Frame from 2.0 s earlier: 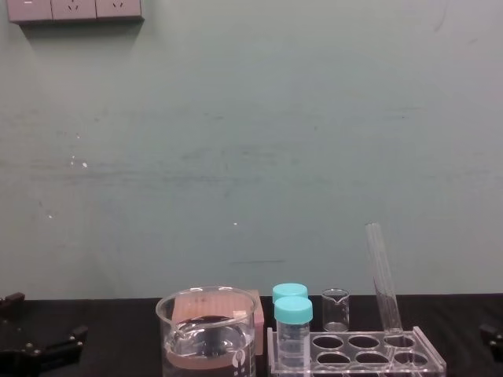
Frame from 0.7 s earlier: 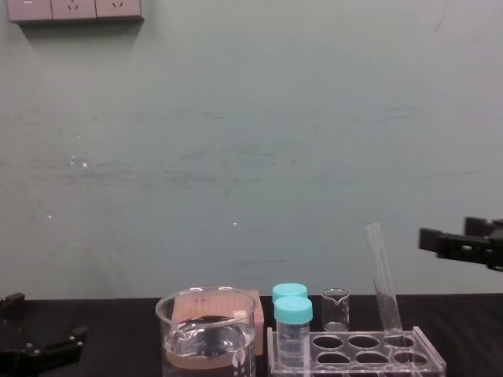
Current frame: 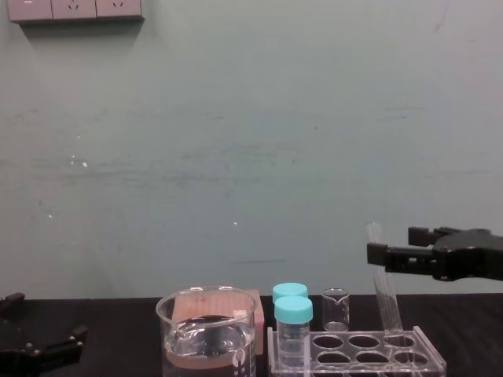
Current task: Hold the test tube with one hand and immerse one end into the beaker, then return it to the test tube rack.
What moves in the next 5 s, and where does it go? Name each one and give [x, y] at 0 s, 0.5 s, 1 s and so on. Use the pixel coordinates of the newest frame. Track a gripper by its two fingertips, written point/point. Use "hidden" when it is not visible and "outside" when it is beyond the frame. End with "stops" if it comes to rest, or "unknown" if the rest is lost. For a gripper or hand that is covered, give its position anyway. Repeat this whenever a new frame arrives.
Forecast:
glass test tube: [388, 308] [388, 308] [388, 308] [388, 308] [388, 307] [388, 306] [384, 293] [389, 285] [398, 263] [399, 217] [409, 156]
right gripper: [372, 254]/[413, 236] [356, 270]/[396, 252] [352, 273]/[390, 254] [349, 274]/[384, 256] [356, 271]/[380, 258] [362, 267]/[376, 260] [359, 249]/[372, 243] [366, 238]/[380, 232] [377, 216]/[392, 210] [383, 170]/[398, 165] [394, 109]/[411, 105]

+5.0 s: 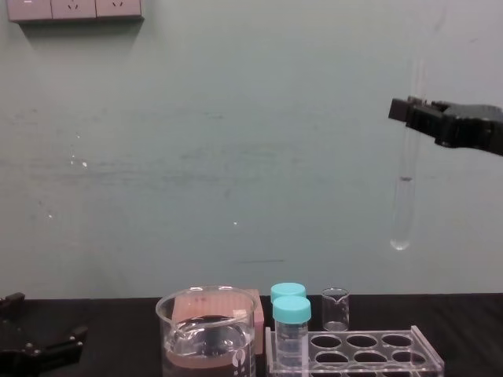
glass test tube: [409, 156] [414, 162] [413, 166] [412, 169] [412, 171] [412, 173] [411, 175] [410, 175] [410, 175] [392, 163] [310, 131]
right gripper: [394, 109]/[411, 105] [398, 115]/[414, 111] [397, 118]/[413, 114] [394, 121]/[411, 117] [394, 124]/[411, 120] [394, 126]/[411, 121] [393, 127]/[410, 123] [392, 128]/[409, 123] [392, 128]/[408, 123] [374, 117]/[391, 113] [295, 86]/[311, 81]

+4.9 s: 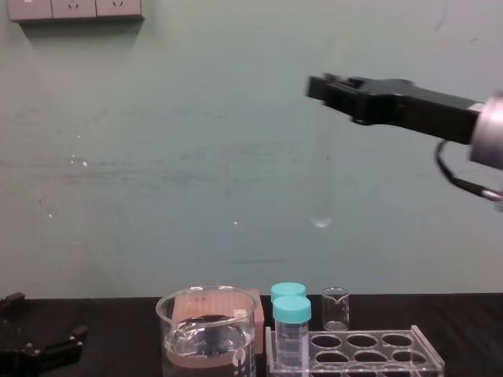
glass test tube: [328, 131] [241, 131] [217, 174] [204, 210] [204, 235] [205, 256] [208, 265] stops
right gripper: [312, 87]/[328, 82] [226, 81]/[242, 76] [197, 124]/[213, 119] [182, 159]/[198, 153] [181, 185]/[196, 178] [181, 208]/[195, 200] [185, 217]/[198, 209] stops

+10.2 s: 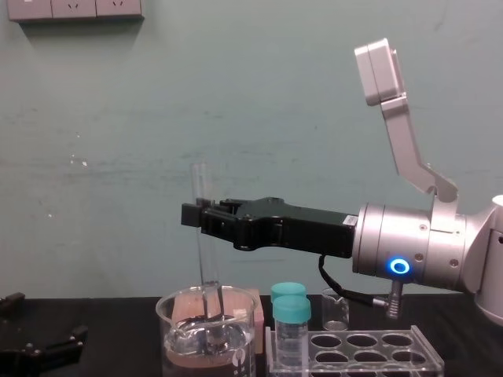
glass test tube: [208, 262] [210, 225] [213, 187] [235, 130] [347, 128] [415, 177] [423, 220] [411, 239] [399, 248] [394, 264] [397, 278]
right gripper: [186, 214]/[199, 207] [189, 179]/[203, 172] [192, 144]/[207, 137] [218, 82]/[233, 78] [330, 79]/[347, 74] [396, 127]/[414, 122] [402, 170]/[418, 164] [390, 189]/[405, 183] [377, 199]/[392, 193] [373, 215]/[387, 210] [374, 230]/[388, 225]

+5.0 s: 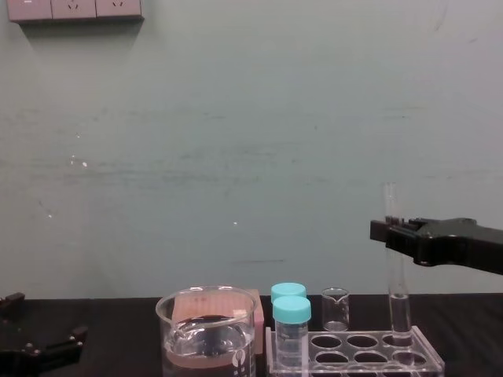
glass test tube: [397, 278] [395, 291] [391, 295] [387, 296] [387, 301] [389, 298] [388, 301] [391, 306] [387, 309] stops
right gripper: [374, 230]/[388, 225] [371, 243]/[386, 238] [367, 247]/[381, 241] [362, 249]/[376, 243] [364, 256]/[377, 250] [366, 252]/[380, 246] [365, 255]/[379, 249] [368, 265]/[381, 258] [363, 264]/[382, 255] [367, 246]/[401, 233] [394, 199]/[438, 185]

